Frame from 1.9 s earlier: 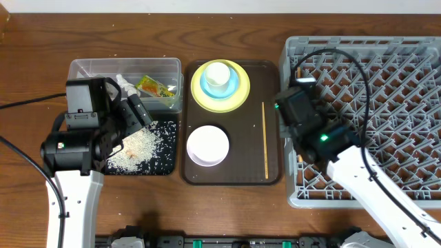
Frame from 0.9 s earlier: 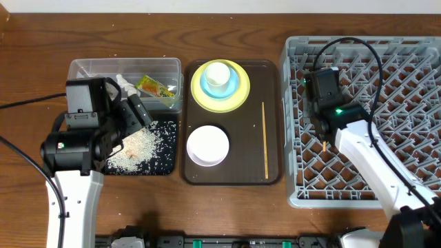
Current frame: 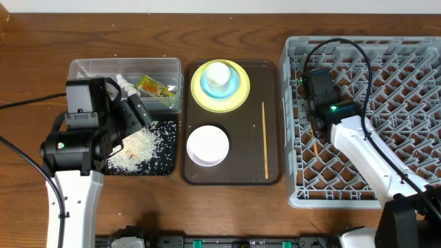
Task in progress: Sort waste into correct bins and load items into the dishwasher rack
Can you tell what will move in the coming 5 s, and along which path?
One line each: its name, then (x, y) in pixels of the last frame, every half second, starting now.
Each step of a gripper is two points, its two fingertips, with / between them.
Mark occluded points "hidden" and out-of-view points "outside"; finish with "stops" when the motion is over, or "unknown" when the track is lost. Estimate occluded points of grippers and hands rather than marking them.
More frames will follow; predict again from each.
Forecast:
wooden chopstick: (265, 141) (265, 141) (265, 141) (265, 141) (265, 141) (265, 141) (265, 141) (264, 141) (261, 141) (269, 134) (299, 113)
robot's right gripper: (316, 105)/(321, 104) (304, 107)/(314, 106) (281, 101)/(290, 100) (255, 115)/(262, 114) (255, 132)/(261, 131) (258, 133)/(266, 133) (262, 135)/(268, 135) (260, 138)/(266, 138) (261, 139)/(261, 139) (264, 127)/(264, 127) (311, 110)/(311, 110)

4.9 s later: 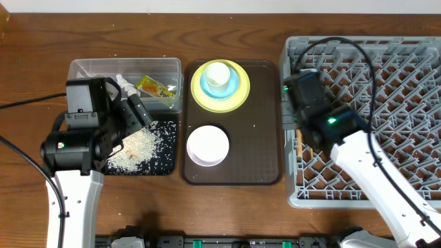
wooden chopstick: (298, 112) (303, 116) (308, 121) (311, 124) stops
robot's right gripper: (299, 108)/(299, 108) (329, 112)/(329, 112) (323, 114)/(330, 113) (309, 116)/(318, 115) (256, 110)/(266, 108) (202, 137)/(211, 130) (195, 155)/(204, 147) (193, 160)/(201, 151) (191, 164)/(198, 157) (197, 169)/(202, 164) (205, 170)/(207, 168)

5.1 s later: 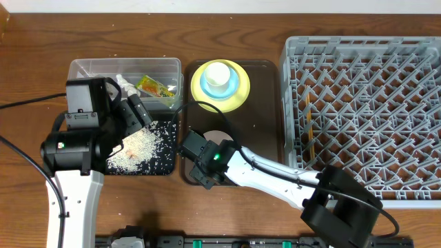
pale pink bowl: (214, 150) (218, 152) (229, 138) (276, 72) (318, 41) (305, 56) (297, 54) (293, 56) (299, 58) (311, 60) (314, 64)
robot's right gripper: (206, 170)/(208, 167) (209, 168)/(209, 168) (217, 147)/(217, 147) (269, 78)/(269, 78) (320, 50)/(320, 50) (311, 63)/(311, 63) (303, 63)/(303, 63) (295, 63)/(295, 63) (308, 64)/(308, 64) (320, 67)/(320, 67) (332, 71)/(333, 71)

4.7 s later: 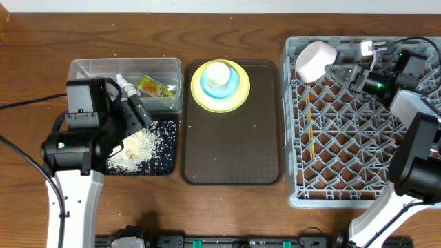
pale pink bowl: (316, 61) (314, 66) (312, 71) (310, 76) stops
robot's right gripper: (327, 67)/(327, 67) (335, 74)/(336, 75) (357, 71)/(358, 72) (288, 80)/(295, 79) (230, 102)/(239, 98) (229, 104)/(237, 99) (226, 98)/(236, 92) (210, 75)/(225, 65) (203, 85)/(215, 74) (206, 88)/(216, 78) (212, 90)/(220, 81)

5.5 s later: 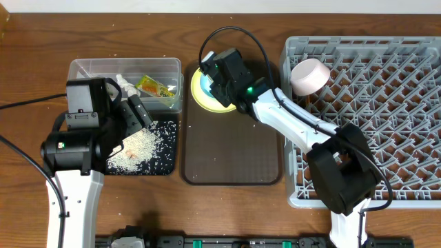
white cup: (218, 76) (218, 77) (216, 77) (245, 85) (273, 92) (287, 118) (294, 125) (294, 125) (297, 117) (307, 114) (307, 123)
robot's right gripper: (218, 85)/(225, 78) (220, 89)/(227, 82) (220, 82)/(220, 82) (231, 69)/(231, 69) (281, 84)/(281, 84) (297, 111)/(297, 111) (308, 120)/(308, 120) (309, 116)/(309, 116) (310, 120)/(310, 120) (318, 130)/(318, 130) (332, 139)/(332, 139)

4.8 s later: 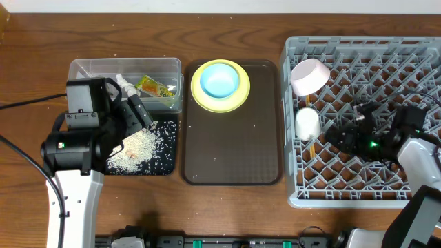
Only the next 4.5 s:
light blue bowl: (219, 81) (219, 81) (219, 81) (219, 81) (219, 81) (220, 81) (224, 84) hidden (327, 74) (341, 81)
robot's right gripper: (326, 137)/(326, 137) (351, 124)/(351, 124) (311, 104)/(313, 104) (246, 93)/(254, 90) (212, 83)/(223, 75) (212, 102)/(220, 95) (216, 100)/(216, 100) (217, 85)/(217, 85) (304, 74)/(304, 74) (352, 78)/(352, 78)

